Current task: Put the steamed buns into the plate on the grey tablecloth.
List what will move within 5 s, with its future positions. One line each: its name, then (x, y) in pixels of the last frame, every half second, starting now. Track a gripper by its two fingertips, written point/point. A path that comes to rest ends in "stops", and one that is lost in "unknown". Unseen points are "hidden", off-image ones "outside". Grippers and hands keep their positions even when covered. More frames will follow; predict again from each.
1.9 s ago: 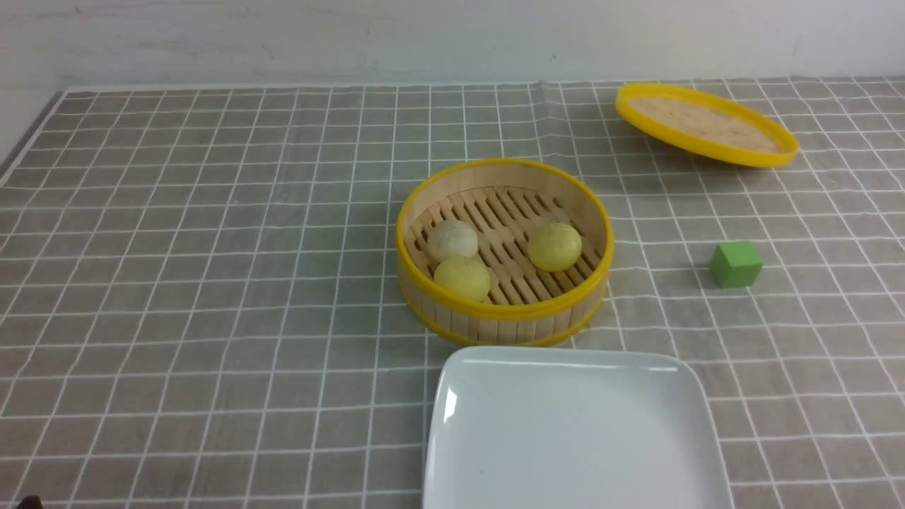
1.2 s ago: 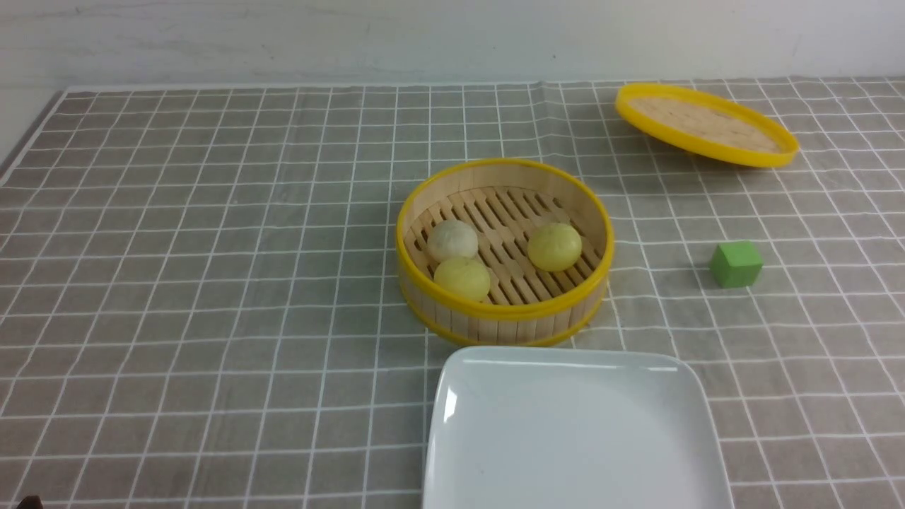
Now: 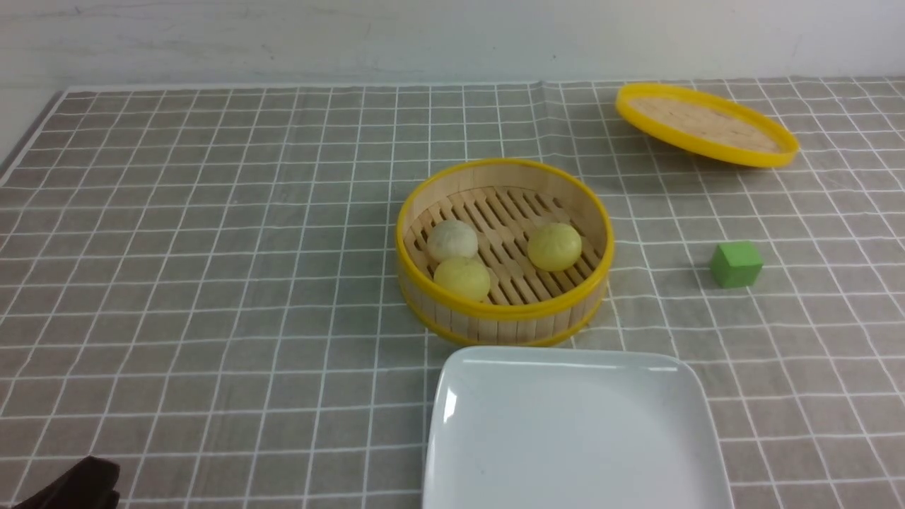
yellow steamed bun: (462, 280) (462, 280) (462, 280) (462, 280) (462, 280) (465, 270) (477, 222) (498, 227) (520, 394) (508, 437) (496, 481)
robot's left gripper: (100, 497)/(102, 473) (104, 488)/(111, 474) (69, 435)/(69, 434) (351, 332)/(363, 329) (433, 261)/(471, 262) (446, 267)/(481, 269) (454, 273)/(456, 274) (489, 195)/(492, 196) (484, 450)/(487, 451) (501, 452)/(518, 456) (465, 289)/(514, 293)
robot's right gripper: outside outside outside (797, 473)/(799, 473) outside (756, 508)/(760, 507) stops

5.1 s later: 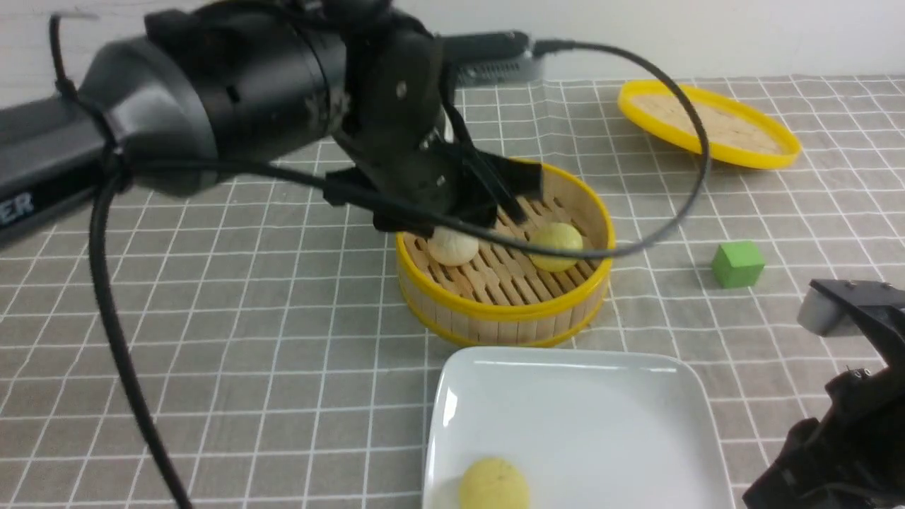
white steamed bun: (452, 242) (452, 242) (472, 245) (522, 365) (522, 425) (514, 435) stops
yellow steamed bun: (554, 246) (554, 246) (554, 246) (554, 246) (554, 246) (554, 246) (554, 246) (554, 246) (554, 246) (582, 223) (628, 184)
robot's left gripper: (436, 229)/(483, 228) (443, 222)/(482, 227) (457, 245)/(461, 245) (530, 295)/(533, 296) (513, 431)/(520, 434) (497, 332)/(547, 350) (380, 87)/(381, 87) (262, 212)/(263, 212) (233, 220)/(235, 221) stops
robot's right gripper: outside/(764, 506) outside/(765, 505) outside/(766, 507) outside/(767, 508) outside outside outside (761, 464)/(761, 464) (575, 205)/(589, 202) (560, 258)/(580, 249) (592, 150)/(595, 149)

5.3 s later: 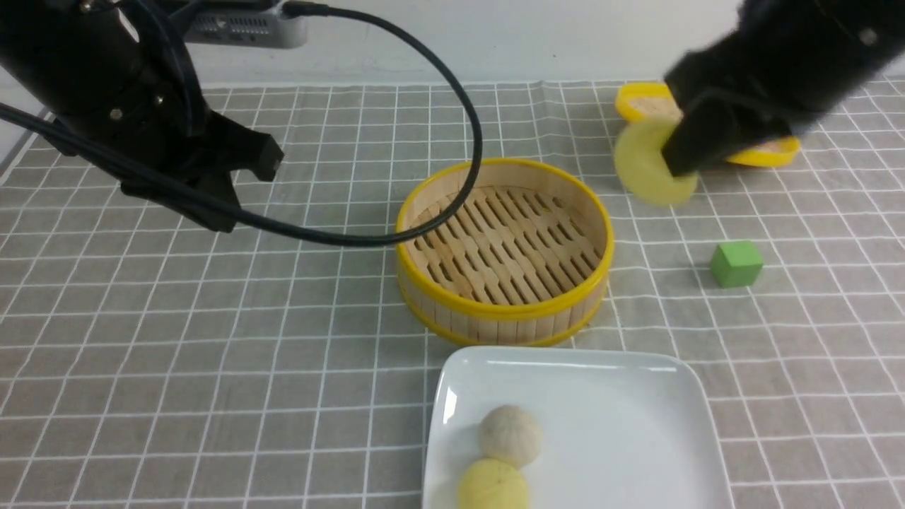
yellow steamed bun: (656, 161) (622, 468) (612, 472) stops
robot's left gripper: (229, 220)/(231, 220) (228, 220)/(232, 220) (228, 220)/(233, 220) (226, 220)/(233, 220) (224, 219)/(233, 221) (222, 219)/(233, 221) (213, 218)/(225, 220) (206, 210)/(218, 212) (35, 84)/(36, 84) (90, 361)/(91, 361) (128, 441)/(130, 441)
robot's right gripper: (671, 167)/(674, 166) (629, 473)/(636, 468) (642, 472)/(675, 444) outside outside outside outside outside outside stops

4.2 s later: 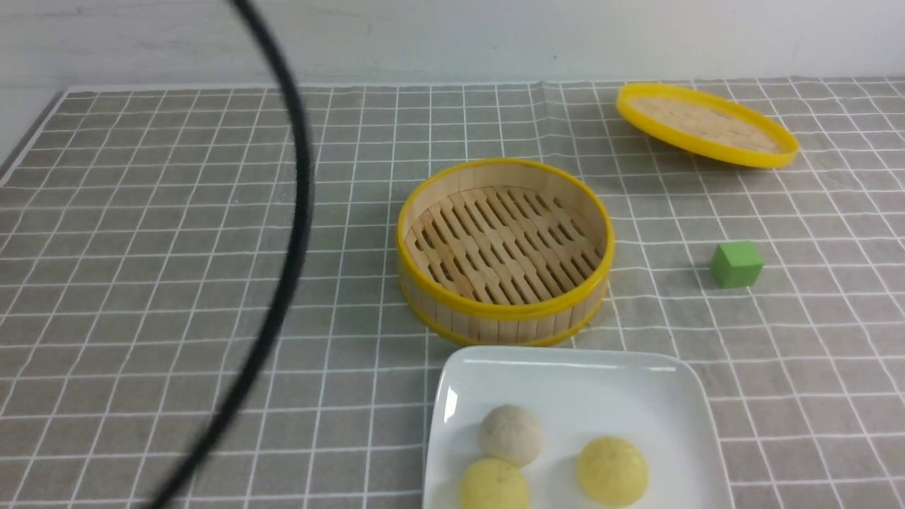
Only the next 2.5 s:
robot's left gripper: outside (121, 392)/(122, 392) (120, 441)/(123, 442) (34, 464)/(40, 464) outside outside

